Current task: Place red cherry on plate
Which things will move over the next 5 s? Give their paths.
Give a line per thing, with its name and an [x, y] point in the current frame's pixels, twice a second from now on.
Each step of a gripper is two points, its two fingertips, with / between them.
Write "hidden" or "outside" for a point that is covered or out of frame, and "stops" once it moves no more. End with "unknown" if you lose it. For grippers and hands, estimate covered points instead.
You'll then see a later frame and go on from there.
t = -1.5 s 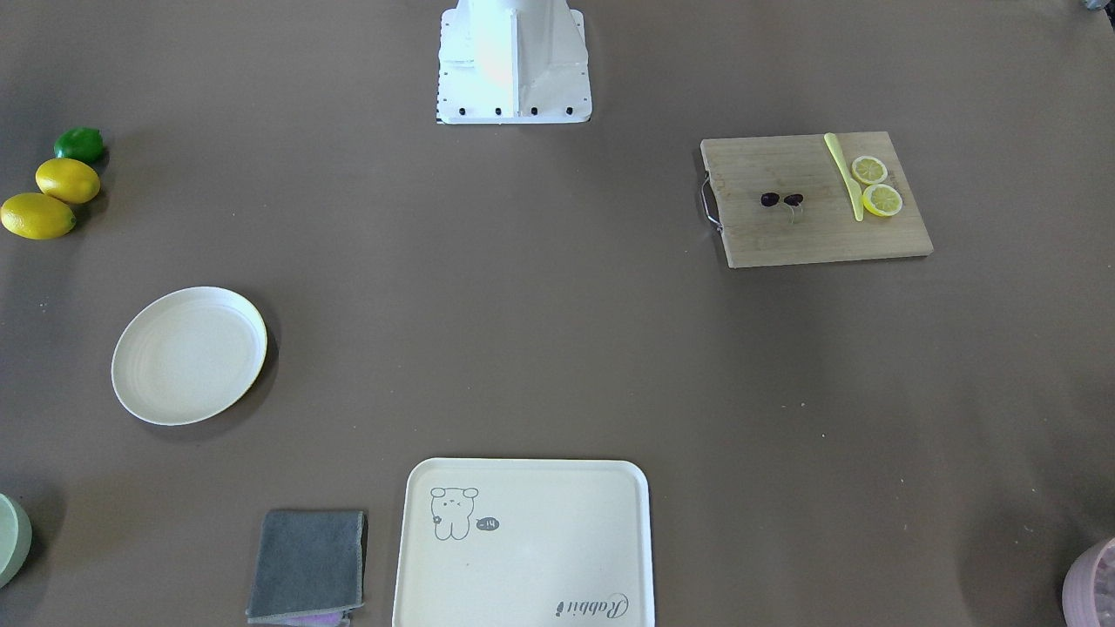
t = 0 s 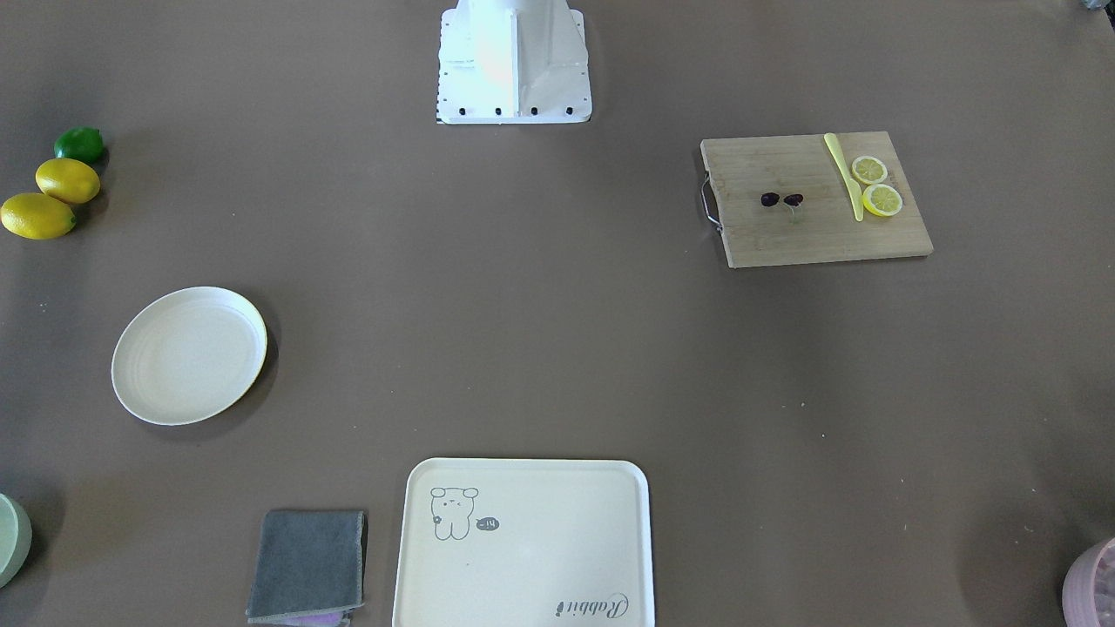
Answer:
round white plate: [190, 355] [190, 355] [190, 355] [190, 355] [192, 354] [206, 346] [232, 341] [323, 338] [449, 314] [501, 300] [522, 292]
robot's right gripper: outside outside [33, 272]/outside [113, 320]/[53, 329] [146, 332]/[97, 337] [151, 340]/[136, 340] [166, 339]/[163, 339] [255, 342]/[253, 342] [389, 315]/[387, 315] [484, 274]/[481, 274] [501, 272]/[475, 273]

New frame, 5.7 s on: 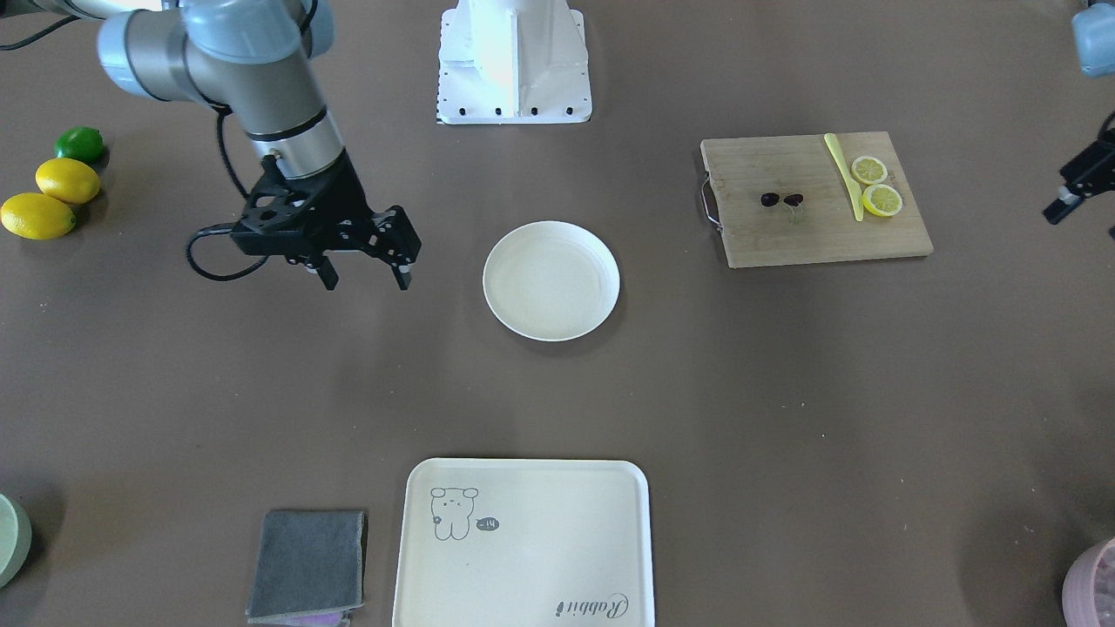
pair of dark red cherries: [782, 202] [782, 202] [782, 202] [782, 202] [781, 202] [771, 200] [761, 198] [691, 214] [588, 240] [571, 268] [579, 280]
robot's left gripper: outside/[1053, 222] [939, 211]/[889, 194] [865, 211]/[815, 198] [828, 209]/[782, 196] [804, 206]/[773, 196] [793, 204]/[781, 200] [781, 194]/[774, 191] [717, 198]/[711, 195] [587, 231]/[580, 228] [571, 258]/[553, 253] [599, 257]/[543, 244]
robot's right gripper: [407, 286]/[340, 287] [200, 305]/[121, 313] outside outside outside outside outside outside outside outside outside

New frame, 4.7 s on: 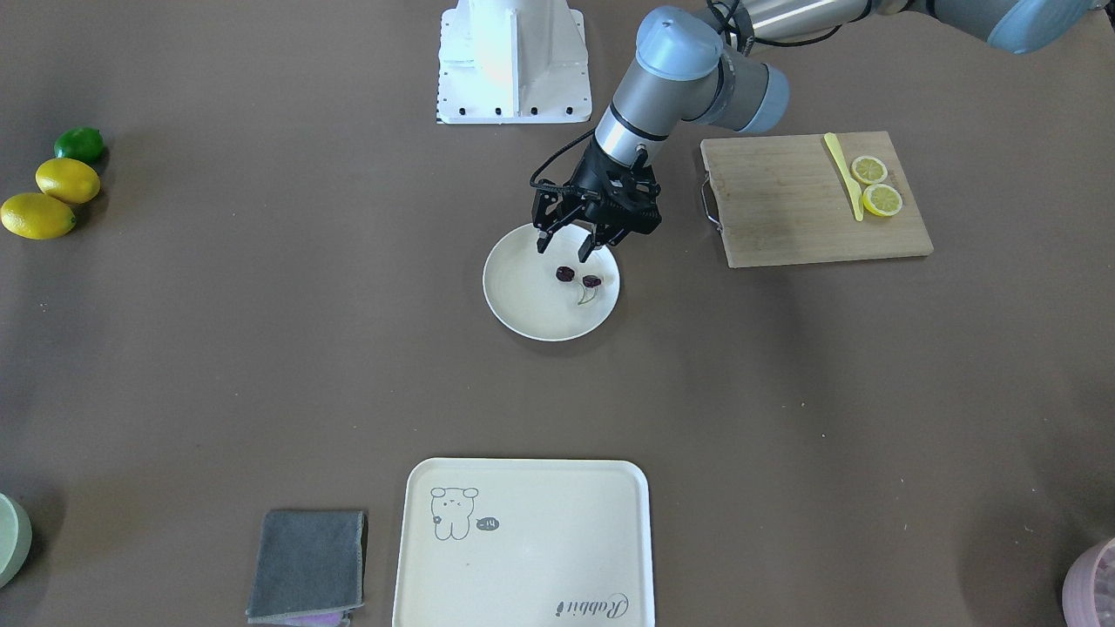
robot's left gripper: [577, 259]/[544, 251] [628, 256]/[567, 245] [822, 256]/[747, 251] [1109, 257]/[1015, 247] outside outside outside outside outside outside outside

